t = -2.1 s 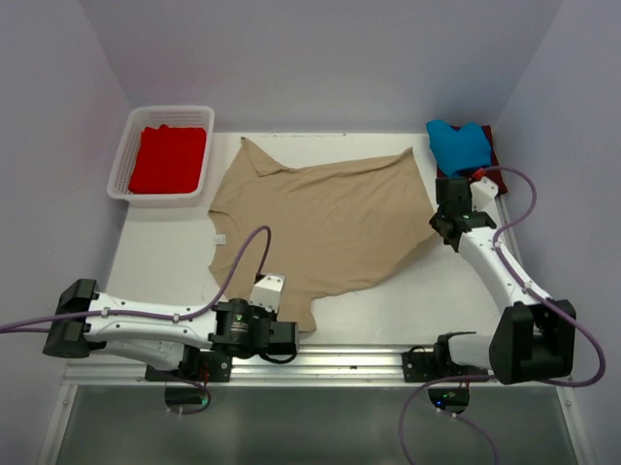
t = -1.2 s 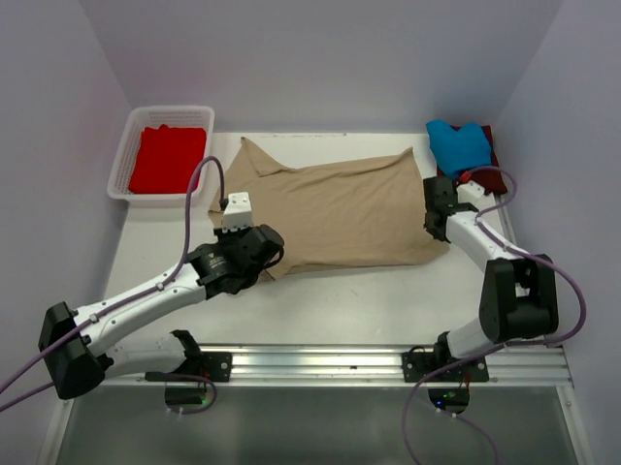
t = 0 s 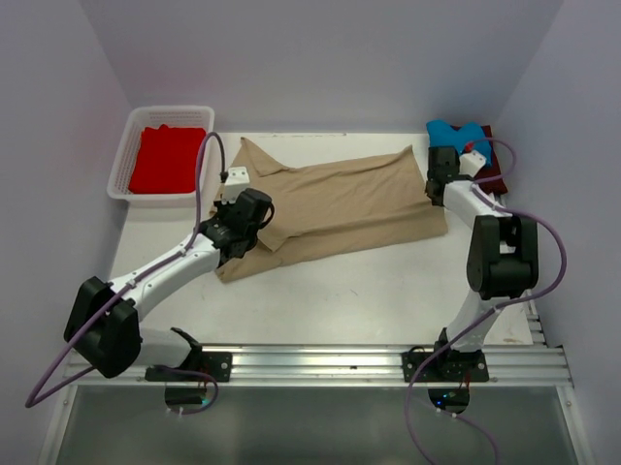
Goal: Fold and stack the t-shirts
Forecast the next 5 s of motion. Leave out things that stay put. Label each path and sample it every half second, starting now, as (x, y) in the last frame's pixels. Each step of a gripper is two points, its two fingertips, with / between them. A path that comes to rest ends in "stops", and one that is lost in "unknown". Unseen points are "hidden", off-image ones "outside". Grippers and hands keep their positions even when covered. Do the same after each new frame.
tan t-shirt: (321, 209) (321, 207) (321, 207) (321, 207) (320, 214) (318, 221) (316, 229) (319, 246) (321, 251) stops
robot's left gripper: (230, 216)/(230, 216) (230, 208)/(230, 208) (211, 211)/(244, 206) (250, 231)/(251, 231) (251, 250)/(251, 250) (252, 252)/(252, 252) (245, 284)/(245, 284) (247, 302)/(247, 302) (233, 305)/(234, 305) (244, 293)/(244, 293) (241, 301)/(241, 301)
robot's right gripper: (443, 197)/(443, 197) (437, 199)/(437, 199) (422, 189)/(446, 206) (425, 204)/(431, 208) (421, 223)/(421, 223) (420, 230)/(420, 230) (416, 255)/(416, 255) (417, 272)/(417, 272) (429, 287)/(429, 287) (429, 282)/(429, 282) (436, 282)/(436, 282)

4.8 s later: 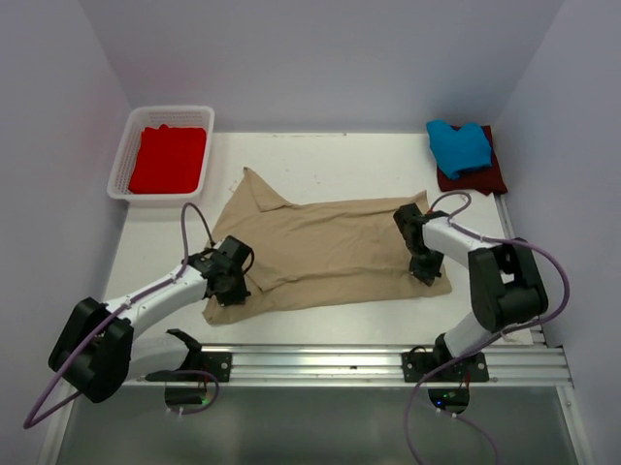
robot's left gripper: (242, 301)/(242, 301) (241, 300)/(241, 300) (236, 280)/(240, 279) (254, 275)/(272, 268) (259, 281)/(272, 277) (258, 288)/(270, 284) (263, 286)/(263, 286) (267, 277)/(267, 277) (274, 262)/(274, 262) (280, 253)/(280, 253) (289, 235)/(289, 235)
robot's right gripper: (431, 283)/(431, 283) (441, 282)/(441, 282) (429, 258)/(431, 259) (392, 239)/(415, 243) (393, 235)/(415, 239) stops

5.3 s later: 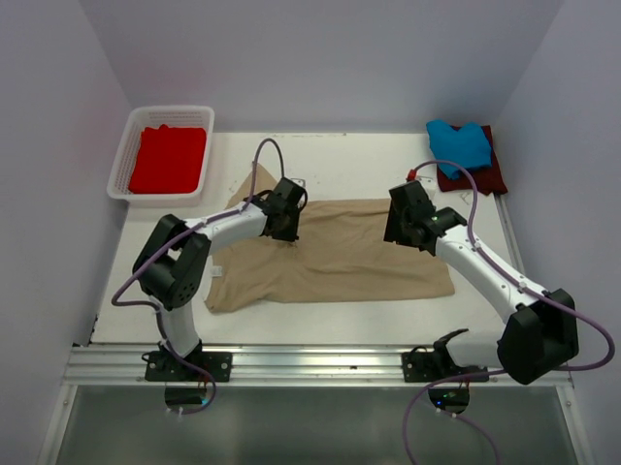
robot's left gripper: (288, 237)/(293, 238) (267, 193)/(299, 194) (241, 173)/(246, 171) (241, 167)/(258, 160) (250, 164)/(262, 158) (260, 164)/(260, 164) (257, 164)/(257, 164) (253, 156)/(253, 156) (251, 156)/(251, 156) (251, 165)/(251, 165) (249, 161)/(249, 161)
robot's right gripper: (392, 235)/(412, 238) (385, 234)/(411, 238) (380, 245)/(410, 249) (381, 245)/(410, 249) (384, 246)/(407, 249) (396, 246)/(403, 247) (413, 198)/(437, 207) (429, 180)/(443, 188) (426, 194)/(431, 198) (425, 181)/(425, 181) (426, 191)/(426, 191)

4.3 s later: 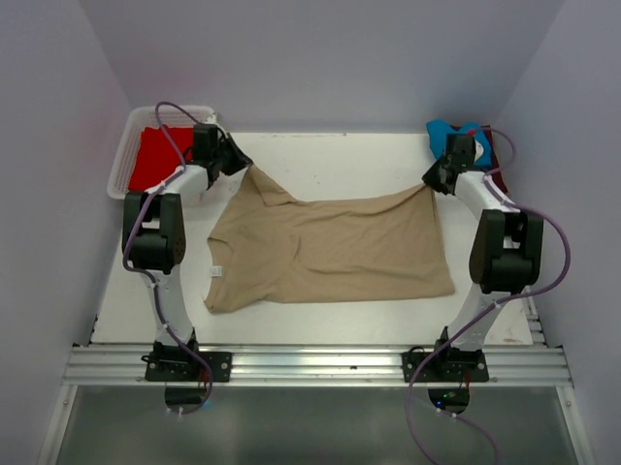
tan t-shirt: (321, 247) (322, 247) (322, 247) (323, 252) (325, 259) (327, 262) stops
robot's left gripper: (251, 162)/(251, 162) (251, 164)/(251, 164) (247, 166)/(247, 166) (239, 180)/(239, 180) (235, 206)/(235, 206) (232, 217)/(232, 217) (233, 251)/(233, 251) (233, 269)/(233, 269) (232, 267)/(232, 267) stops
robot's right gripper: (427, 182)/(427, 182) (424, 188)/(424, 188) (430, 194)/(430, 194) (436, 200)/(436, 200) (437, 211)/(437, 211) (438, 217)/(438, 217) (441, 232)/(441, 232) (420, 244)/(438, 255) (366, 224)/(385, 228) (295, 258)/(305, 255) (269, 276)/(278, 272)

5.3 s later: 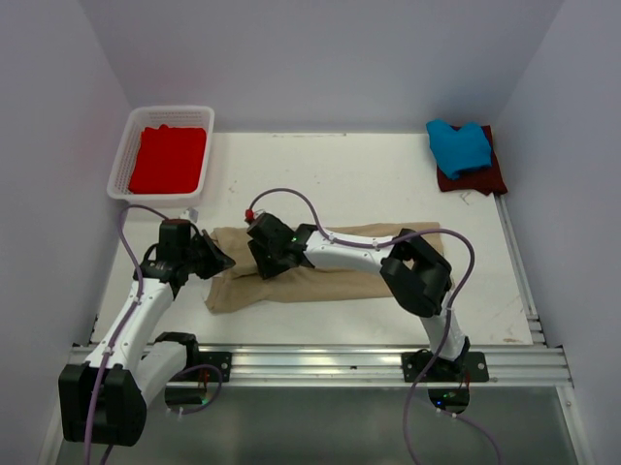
tan t-shirt: (328, 265) (328, 265) (328, 265) (329, 265) (329, 265) (329, 265) (329, 265) (329, 265) (328, 262) (321, 258) (310, 256)
robot's left gripper: (233, 262)/(233, 262) (233, 263)/(233, 263) (234, 266)/(234, 266) (234, 265)/(234, 265) (234, 266)/(234, 266) (232, 280)/(236, 278) (231, 260)/(235, 257) (254, 263)/(254, 263) (252, 264)/(252, 264) (262, 219)/(262, 219) (287, 175)/(287, 175)
robot's right gripper: (262, 274)/(271, 270) (268, 276)/(276, 272) (274, 274)/(274, 274) (278, 269)/(278, 269) (291, 270)/(291, 270) (297, 278)/(301, 275) (306, 260)/(320, 254) (387, 229)/(387, 229) (393, 240)/(393, 240) (383, 256)/(383, 256) (339, 307)/(339, 307)

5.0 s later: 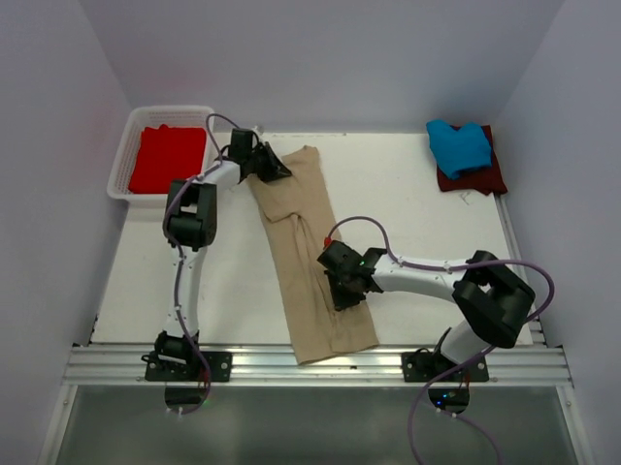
tan t-shirt: (311, 257) (312, 256) (313, 256) (313, 256) (313, 256) (313, 256) (313, 253) (312, 250) (311, 245) (310, 230) (309, 221)
robot's left gripper: (290, 174)/(290, 174) (313, 172)/(313, 172) (311, 158)/(314, 156) (291, 231)/(308, 233) (276, 328)/(295, 327) (273, 353)/(292, 350) (283, 353)/(296, 350) (289, 354)/(291, 353) (283, 335)/(283, 335) (286, 287)/(286, 287) (277, 267)/(277, 267)
robot's right gripper: (337, 309)/(337, 309) (325, 325)/(325, 325) (313, 307)/(317, 305) (347, 274)/(378, 273) (359, 326)/(377, 330) (361, 343)/(374, 348) (357, 346)/(364, 349) (358, 352)/(358, 352) (349, 324)/(349, 324) (349, 293)/(349, 293) (344, 263)/(344, 263)

